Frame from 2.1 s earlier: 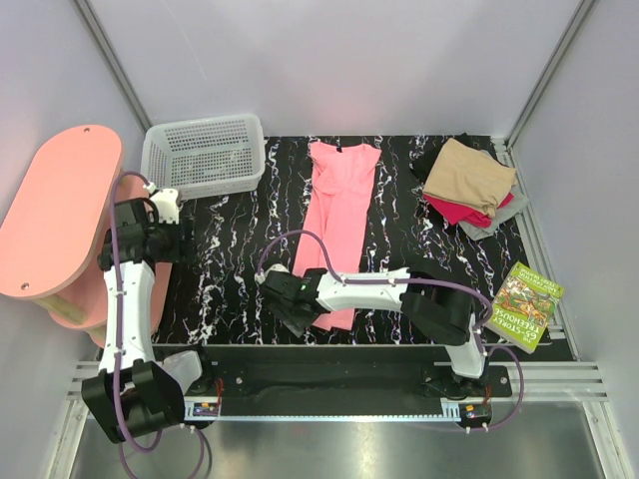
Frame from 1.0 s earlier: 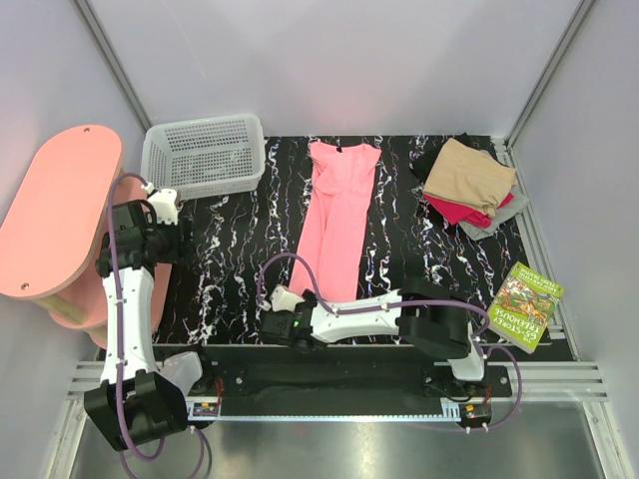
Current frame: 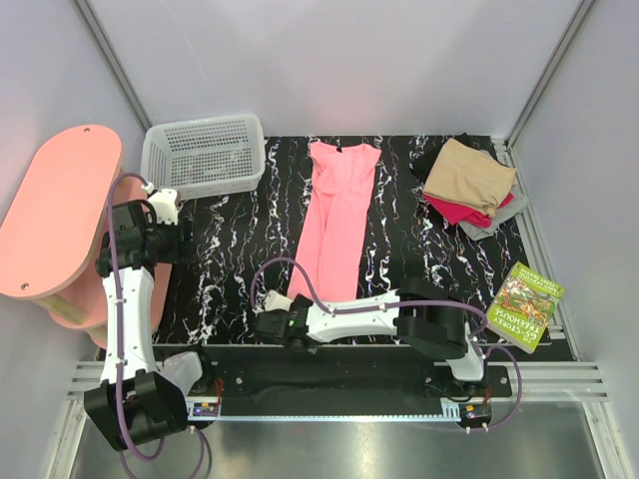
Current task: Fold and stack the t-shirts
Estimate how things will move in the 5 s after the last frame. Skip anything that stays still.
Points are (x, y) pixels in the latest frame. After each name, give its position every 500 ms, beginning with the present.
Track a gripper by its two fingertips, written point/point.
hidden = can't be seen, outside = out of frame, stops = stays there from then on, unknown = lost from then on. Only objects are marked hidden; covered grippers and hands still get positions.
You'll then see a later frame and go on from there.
pink t-shirt: (334, 236) (334, 236) (334, 236) (334, 240) (334, 253) (334, 262) (334, 259) (334, 254) (334, 267) (333, 275) (332, 275)
robot's right gripper: (319, 336)/(329, 317) (316, 328)/(327, 310) (313, 321)/(319, 312) (314, 314)/(314, 314) (319, 338)/(319, 338) (325, 345)/(325, 345) (332, 308)/(332, 308) (317, 279)/(317, 279) (324, 339)/(324, 338) (332, 368)/(349, 340) (328, 377)/(339, 349)

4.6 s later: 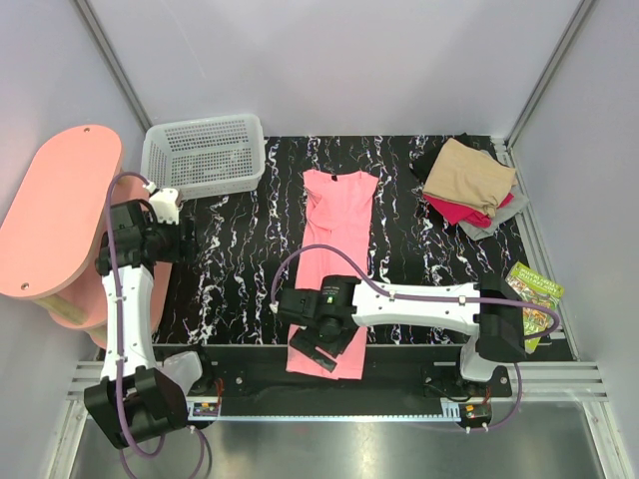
pink t-shirt: (332, 275) (332, 275) (332, 275) (332, 275) (332, 275) (332, 275) (332, 269) (332, 264) (332, 263) (332, 263) (334, 253)
robot's left gripper: (171, 244)/(198, 248) (171, 247)/(198, 250) (170, 249)/(198, 253) (183, 240)/(208, 245) (186, 243)/(212, 251) (186, 244)/(212, 252) (184, 238)/(210, 246) (185, 242)/(210, 248) (182, 238)/(208, 244) stops
robot's right gripper: (331, 366)/(347, 340) (325, 373)/(334, 345) (319, 370)/(328, 347) (317, 310)/(338, 291) (333, 226)/(354, 223) (333, 205)/(351, 205) (337, 190)/(354, 195) (343, 174)/(360, 178) (316, 197)/(336, 196) (329, 235)/(349, 232) (324, 212)/(344, 211)

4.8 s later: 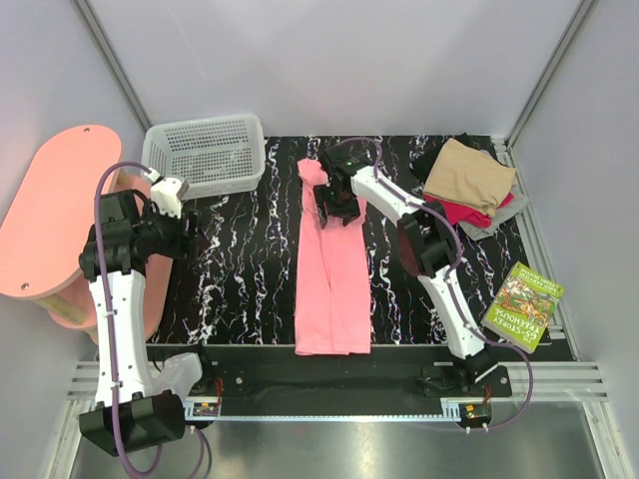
pink t-shirt: (332, 258) (335, 246) (338, 234) (339, 229) (339, 229) (339, 229) (338, 233) (335, 239) (333, 245) (332, 258) (332, 242)
robot's left gripper: (182, 235)/(208, 242) (188, 239)/(213, 245) (191, 237)/(216, 245) (190, 238)/(216, 246) (189, 242)/(217, 251) stops
robot's right gripper: (324, 227)/(344, 225) (330, 198)/(350, 199) (314, 217)/(342, 211) (326, 314)/(343, 285) (343, 318)/(357, 289) (343, 323)/(354, 294) (342, 310)/(351, 286) (342, 301)/(346, 295) (331, 311)/(331, 311) (331, 336)/(331, 336) (317, 279)/(317, 279)

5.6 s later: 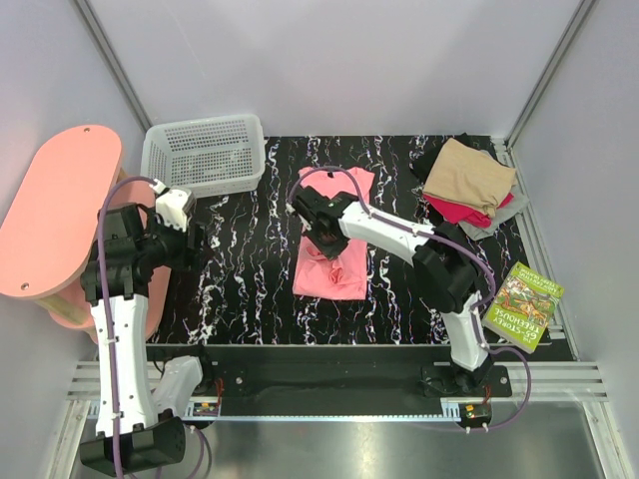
pink t-shirt: (332, 235) (333, 231) (333, 231) (333, 231) (336, 227) (338, 221) stops
robot's left gripper: (185, 241)/(213, 251) (184, 241)/(212, 251) (185, 242)/(213, 252) (187, 244)/(214, 254) (226, 254)/(247, 272) (270, 251)/(287, 269) (210, 212)/(236, 220) (201, 225)/(228, 234) (201, 228)/(228, 237) (201, 226)/(228, 234) (200, 223)/(227, 232)
robot's right gripper: (335, 256)/(335, 256) (332, 242)/(332, 242) (332, 235)/(356, 217) (348, 219)/(375, 204) (304, 234)/(329, 235) (320, 218)/(339, 232) (315, 218)/(344, 213) (342, 299)/(354, 272) (338, 287)/(351, 262) (336, 270)/(345, 257) (334, 266)/(334, 266)

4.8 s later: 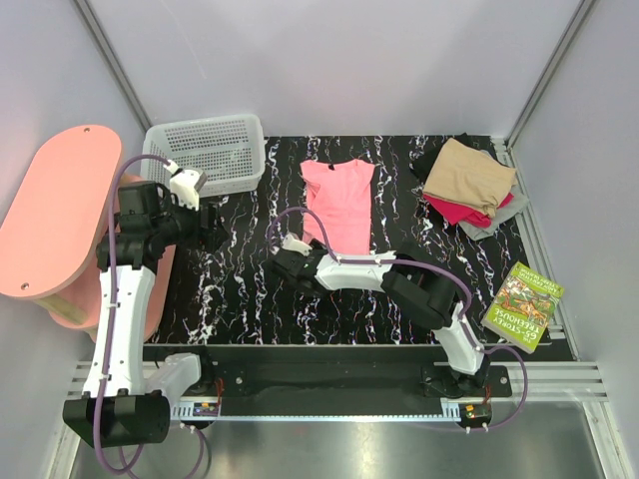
pink t-shirt: (337, 221) (337, 218) (322, 270) (319, 275) (316, 280) (313, 284) (313, 273) (315, 268) stops
robot's left gripper: (201, 226)/(228, 234) (199, 222)/(227, 231) (198, 221)/(226, 230) (196, 219)/(225, 229) (195, 219)/(224, 229) (195, 218)/(223, 229) (193, 216)/(222, 228) (193, 216)/(221, 228) (193, 216)/(221, 228) (235, 249)/(256, 267) (273, 256)/(288, 274)
robot's right gripper: (334, 271)/(343, 257) (332, 265)/(332, 265) (310, 314)/(310, 314) (305, 301)/(305, 301) (299, 318)/(299, 318) (308, 300)/(308, 300) (298, 276)/(298, 276) (308, 268)/(308, 268) (321, 255)/(321, 255) (318, 245)/(323, 247) (326, 233)/(349, 235)

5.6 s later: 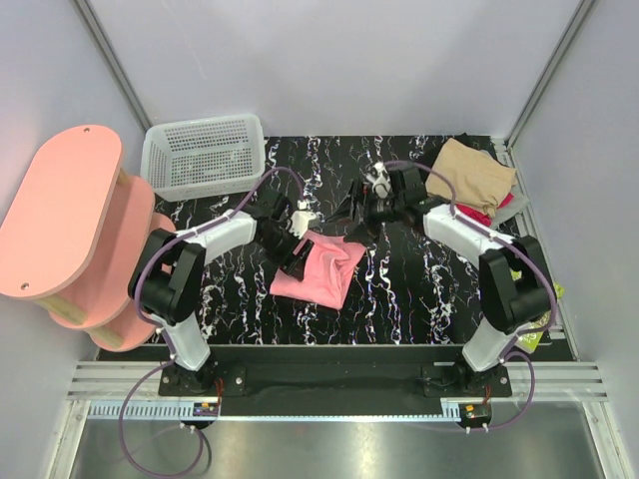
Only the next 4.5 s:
pink t-shirt: (318, 266) (317, 266) (317, 264) (319, 262) (319, 262) (322, 265) (327, 268) (330, 266) stops
robot's left gripper: (289, 267)/(303, 278) (287, 268)/(301, 279) (260, 252)/(277, 261) (252, 233)/(270, 246) (301, 259)/(313, 276) (309, 277)/(320, 291) (297, 270)/(306, 287) (283, 231)/(293, 250) (297, 237)/(308, 254) (293, 270)/(304, 284)
robot's right gripper: (326, 223)/(343, 239) (309, 226)/(314, 247) (320, 259)/(340, 275) (329, 227)/(356, 232) (312, 228)/(333, 240) (318, 224)/(339, 236) (339, 258)/(364, 270) (340, 268)/(364, 281) (361, 245)/(386, 259) (348, 242)/(367, 259)

